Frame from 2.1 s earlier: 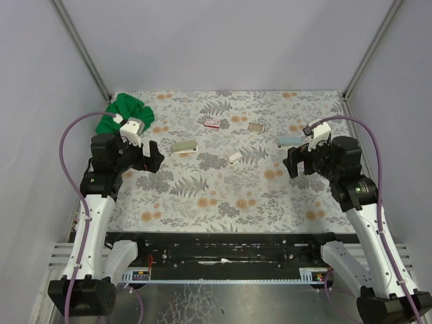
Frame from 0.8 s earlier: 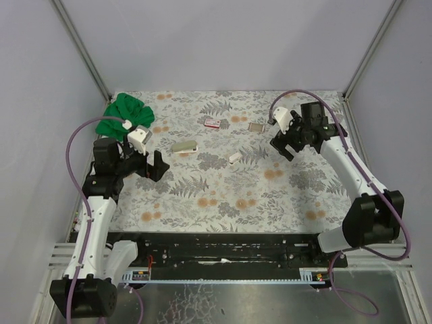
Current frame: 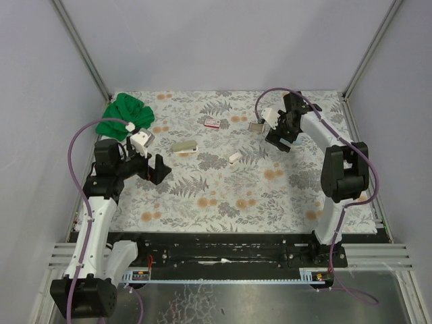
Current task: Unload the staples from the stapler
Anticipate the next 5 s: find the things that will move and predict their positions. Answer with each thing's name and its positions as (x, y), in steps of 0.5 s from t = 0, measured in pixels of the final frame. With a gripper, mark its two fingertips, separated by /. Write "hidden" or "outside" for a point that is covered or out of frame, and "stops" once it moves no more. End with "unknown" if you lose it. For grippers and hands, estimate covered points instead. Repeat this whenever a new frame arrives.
light blue stapler: (290, 142) (290, 142) (290, 142) (289, 142) (289, 145) (288, 146) (277, 154) (267, 164) (263, 172) (262, 178) (260, 185)
robot's left gripper: (155, 156)/(173, 169) (157, 158)/(174, 172) (158, 161)/(175, 174) (159, 162)/(175, 174) (159, 162)/(175, 174) (159, 162)/(175, 174) (167, 154)/(182, 167) (201, 147)/(212, 164) (232, 158)/(239, 175) (245, 166)/(251, 183) (246, 171)/(251, 187)
robot's right gripper: (281, 150)/(289, 132) (282, 143)/(288, 127) (284, 146)/(287, 133) (282, 145)/(284, 139) (282, 144)/(283, 138) (281, 140)/(283, 134) (276, 146)/(279, 139) (271, 168)/(272, 160) (268, 175)/(268, 166) (267, 183)/(266, 174) (266, 189)/(265, 180)

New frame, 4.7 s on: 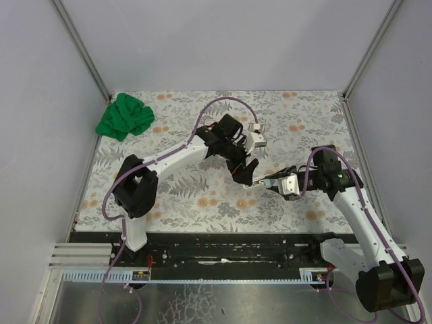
light blue stapler: (260, 184) (259, 187) (259, 189) (261, 187) (263, 179) (268, 176) (281, 167) (276, 165) (266, 168) (264, 173) (263, 175)
robot's left gripper: (246, 168)/(252, 185) (246, 174)/(250, 189) (247, 179)/(248, 192) (247, 181)/(248, 193) (246, 182)/(247, 195) (239, 175)/(242, 190) (228, 164)/(234, 180) (211, 149)/(221, 165) (239, 151)/(247, 167) (251, 166)/(256, 180) (252, 175)/(254, 183)
robot's right gripper: (266, 187)/(265, 178) (266, 190)/(265, 182) (266, 192)/(265, 183) (267, 191)/(266, 182) (268, 185)/(267, 175) (271, 183)/(270, 174) (283, 174)/(281, 165) (285, 171)/(282, 164) (268, 174)/(265, 166) (262, 179)/(260, 171) (262, 182)/(260, 173)

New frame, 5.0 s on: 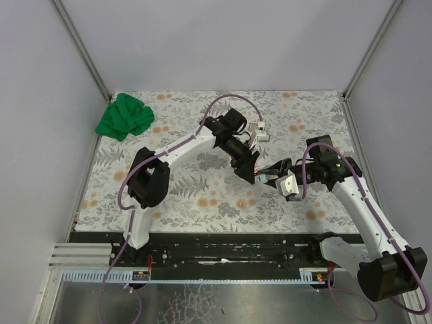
light blue stapler: (263, 176) (263, 176) (256, 169) (250, 162) (247, 158) (249, 160) (251, 163) (253, 168) (253, 170) (252, 171) (249, 172)
robot's left gripper: (252, 175)/(254, 182) (253, 177)/(254, 181) (244, 168)/(246, 171) (238, 153)/(241, 157) (234, 151)/(238, 155) (236, 151)/(240, 156) (238, 153)/(241, 158) (238, 156)/(241, 161) (239, 159)/(241, 163) stops
robot's right gripper: (262, 182)/(260, 173) (262, 182)/(260, 173) (263, 188)/(258, 161) (255, 173)/(261, 153) (248, 159)/(257, 148) (246, 161)/(253, 156) (248, 162)/(253, 158) (252, 169)/(253, 161) (255, 176)/(253, 165) (257, 181)/(252, 167) (252, 173)/(249, 160)

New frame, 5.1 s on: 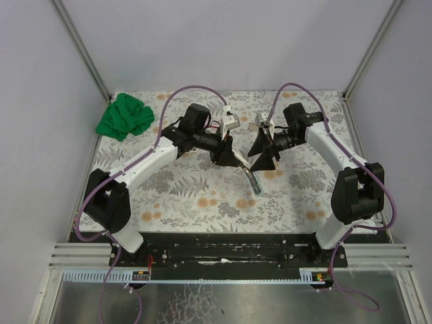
light blue stapler: (248, 173) (248, 174) (248, 175) (248, 176) (248, 175) (249, 175) (251, 175) (259, 173) (270, 171) (279, 169) hidden
robot's left gripper: (239, 161)/(240, 165) (240, 162)/(241, 166) (240, 162)/(241, 166) (240, 162)/(241, 165) (240, 161)/(241, 164) (241, 160)/(242, 163) (237, 152)/(243, 168) (215, 134)/(224, 151) (191, 143)/(204, 157) (183, 147)/(197, 161) (180, 145)/(195, 159)
robot's right gripper: (250, 170)/(247, 157) (244, 168)/(241, 158) (242, 167)/(240, 161) (244, 171)/(240, 163) (241, 173)/(238, 166) (239, 172)/(237, 168) (240, 173)/(238, 168) (247, 170)/(248, 164) (267, 167)/(271, 160) (274, 164)/(278, 155) (273, 173)/(273, 164)

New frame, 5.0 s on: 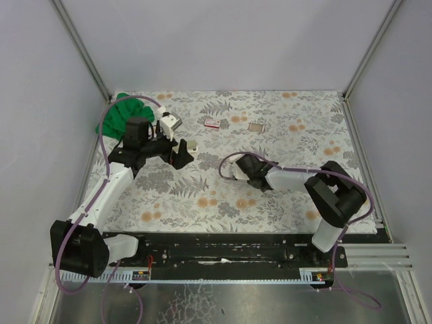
light blue stapler: hidden hidden hidden hidden hidden (259, 189) (257, 201) (267, 186) (277, 170) (276, 167) (269, 184)
robot's left gripper: (180, 145)/(195, 158) (179, 144)/(194, 157) (176, 142)/(191, 155) (173, 142)/(190, 154) (173, 142)/(190, 154) (177, 143)/(192, 156) (179, 144)/(193, 158) (178, 144)/(192, 157) (170, 141)/(187, 152) stops
robot's right gripper: (273, 173)/(273, 165) (269, 170)/(269, 162) (265, 169)/(266, 160) (266, 169)/(266, 161) (259, 168)/(259, 159) (249, 189)/(250, 180) (247, 202)/(248, 195) (256, 181)/(258, 172) (277, 166)/(275, 159) (267, 159)/(264, 150) (258, 176)/(258, 165)

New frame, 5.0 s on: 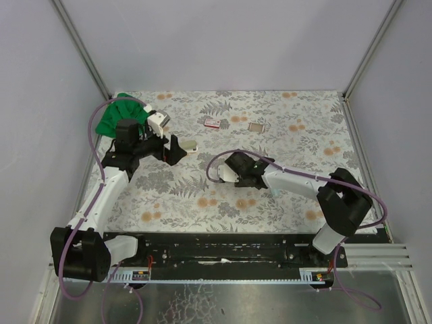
light blue stapler: (269, 185) (258, 189) (257, 190) (257, 190) (257, 190) (257, 190) (257, 190) (257, 190) (256, 189) stops
robot's left gripper: (172, 141)/(188, 153) (184, 146)/(196, 161) (183, 146)/(197, 160) (181, 146)/(195, 160) (180, 146)/(194, 159) (178, 146)/(193, 159) (178, 146)/(192, 159) (178, 147)/(193, 160) (180, 148)/(194, 161) stops
robot's right gripper: (258, 178)/(258, 167) (250, 190)/(251, 179) (253, 188)/(256, 170) (260, 198)/(263, 175) (261, 203)/(263, 180) (258, 197)/(261, 175) (256, 199)/(257, 178) (252, 201)/(248, 186) (252, 201)/(249, 191) (250, 195)/(249, 192) (250, 196)/(249, 193)

